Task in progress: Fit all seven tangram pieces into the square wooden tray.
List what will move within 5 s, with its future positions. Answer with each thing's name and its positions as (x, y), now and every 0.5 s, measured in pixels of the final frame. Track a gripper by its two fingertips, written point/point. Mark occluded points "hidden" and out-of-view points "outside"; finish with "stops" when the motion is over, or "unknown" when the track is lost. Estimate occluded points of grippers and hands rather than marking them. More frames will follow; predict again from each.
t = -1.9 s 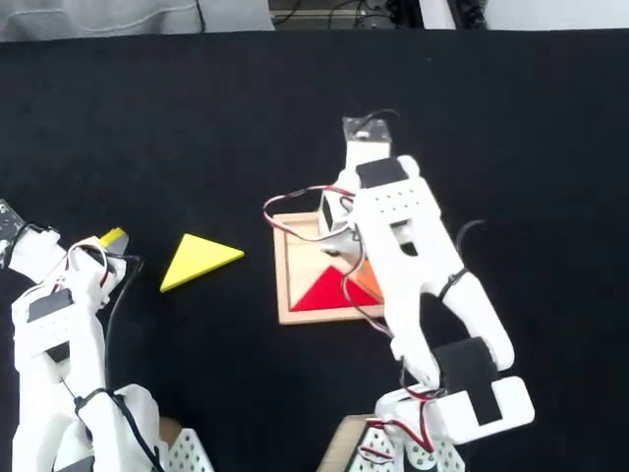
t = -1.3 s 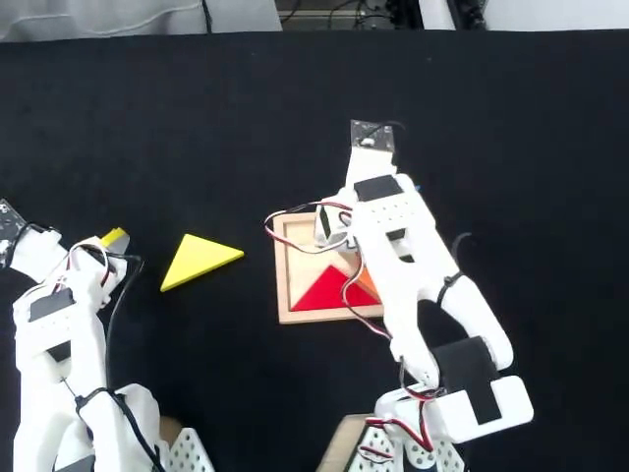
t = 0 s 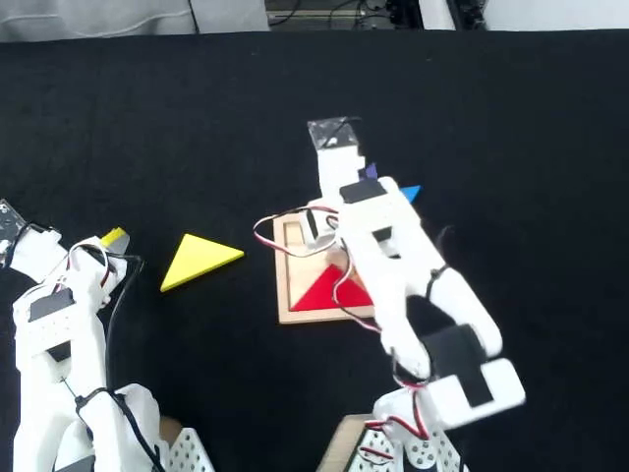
left gripper: (120, 230)/(127, 238) (120, 230)/(127, 238) (120, 230)/(127, 238) (120, 230)/(127, 238) (120, 230)/(127, 238) (120, 230)/(127, 238) (120, 230)/(127, 238) (120, 230)/(127, 238) (126, 228)/(134, 236) (129, 225)/(137, 233) (132, 223)/(139, 231)
right gripper: (333, 257)/(358, 255) (332, 258)/(356, 254) (336, 259)/(359, 256) (352, 248)/(374, 247) (364, 243)/(385, 242) (368, 246)/(388, 245) (358, 249)/(379, 247) (347, 252)/(369, 248) (374, 212)/(395, 209) (362, 195)/(385, 187) (358, 190)/(384, 182)

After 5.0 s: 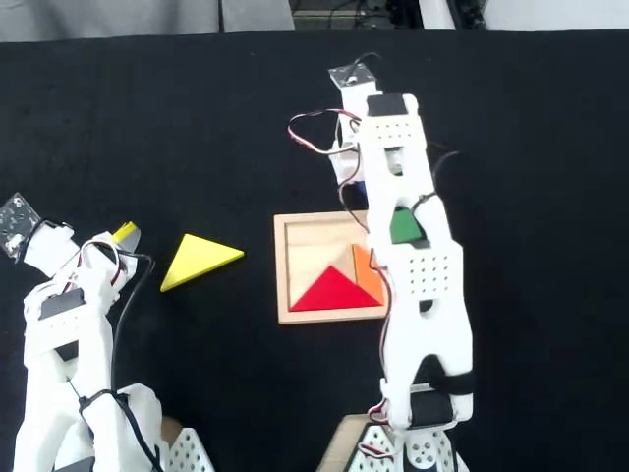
right gripper: (358, 190)/(384, 182) (362, 188)/(397, 181) (380, 176)/(421, 172) (386, 173)/(427, 170) (377, 178)/(419, 175) (371, 179)/(413, 178) (367, 183)/(407, 181) (369, 185)/(406, 179) (370, 187)/(404, 178) stops

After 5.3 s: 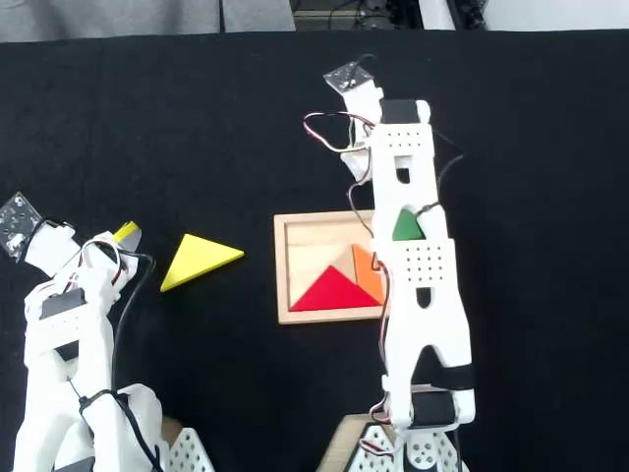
purple medium triangle: hidden hidden (403, 190) (372, 231) (363, 237) (363, 236) (361, 234) hidden hidden hidden (360, 233)
right gripper: (374, 191)/(401, 175) (376, 188)/(404, 171) (388, 199)/(415, 181) (359, 241)/(385, 221) (350, 247)/(377, 227) (349, 246)/(378, 225) (351, 240)/(380, 220) (336, 251)/(365, 231) (335, 262)/(364, 241) (333, 263)/(361, 242) (366, 247)/(395, 230)

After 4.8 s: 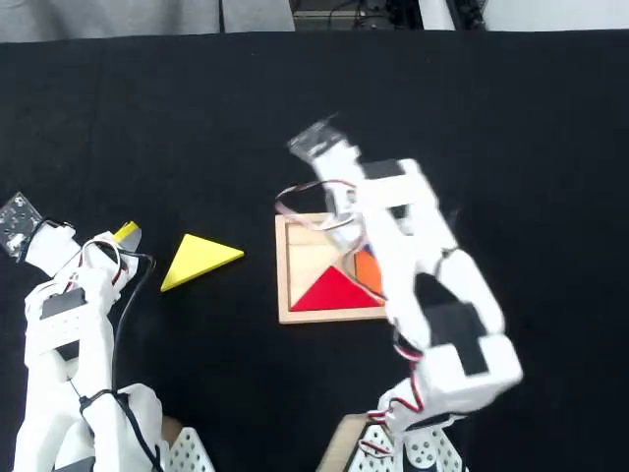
green square: hidden hidden (402, 224) (404, 222) hidden hidden hidden hidden hidden (324, 247) hidden
right gripper: (352, 250)/(378, 230) (388, 244)/(419, 231) (387, 230)/(422, 216) (390, 228)/(420, 215) (364, 242)/(392, 226) (338, 255)/(365, 236) (322, 264)/(349, 242) (320, 263)/(348, 241) (315, 264)/(344, 242) (313, 261)/(343, 239) (301, 260)/(329, 239)

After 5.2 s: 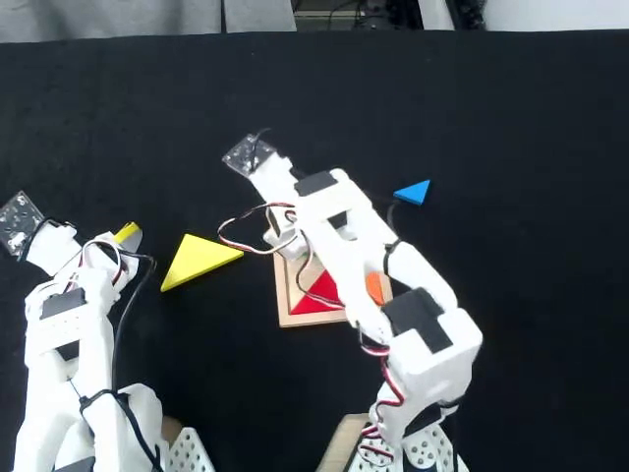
left gripper: (132, 223)/(139, 231) (132, 223)/(139, 231) (132, 223)/(139, 231) (132, 223)/(139, 231) (132, 223)/(139, 231) (132, 223)/(139, 231) (145, 239)/(154, 247) (162, 259)/(172, 267) (184, 271)/(194, 278) (192, 276)/(201, 283) (197, 256)/(223, 251)
right gripper: (293, 262)/(320, 240) (308, 257)/(333, 237) (322, 255)/(345, 239) (325, 259)/(346, 243) (323, 251)/(344, 237) (327, 249)/(347, 235) (347, 243)/(366, 234) (371, 237)/(390, 232) (384, 229)/(403, 227) (386, 224)/(405, 222) (386, 222)/(405, 220)

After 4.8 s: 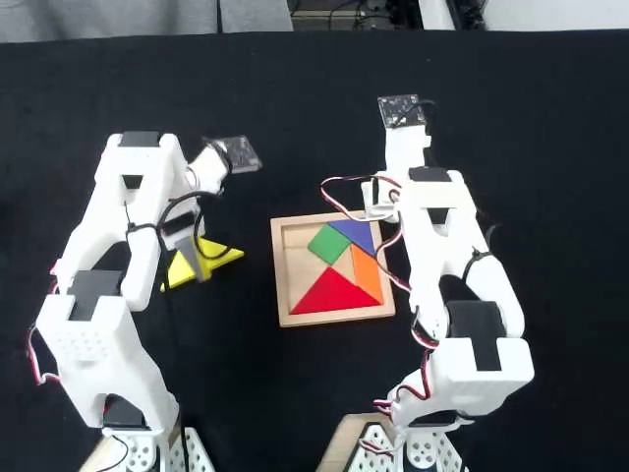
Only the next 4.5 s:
yellow large triangle: (197, 259) (197, 259) (199, 267) (184, 283) (170, 298) (161, 308) (161, 308) (161, 308) (160, 308) (168, 288)
left gripper: (194, 275)/(204, 281) (201, 228)/(251, 205) (189, 258)/(237, 263) (167, 278)/(212, 270) (146, 298)/(188, 277) (133, 313)/(177, 282) (133, 322)/(188, 284) (134, 328)/(198, 285) (134, 325)/(193, 288) (143, 291)/(207, 282)

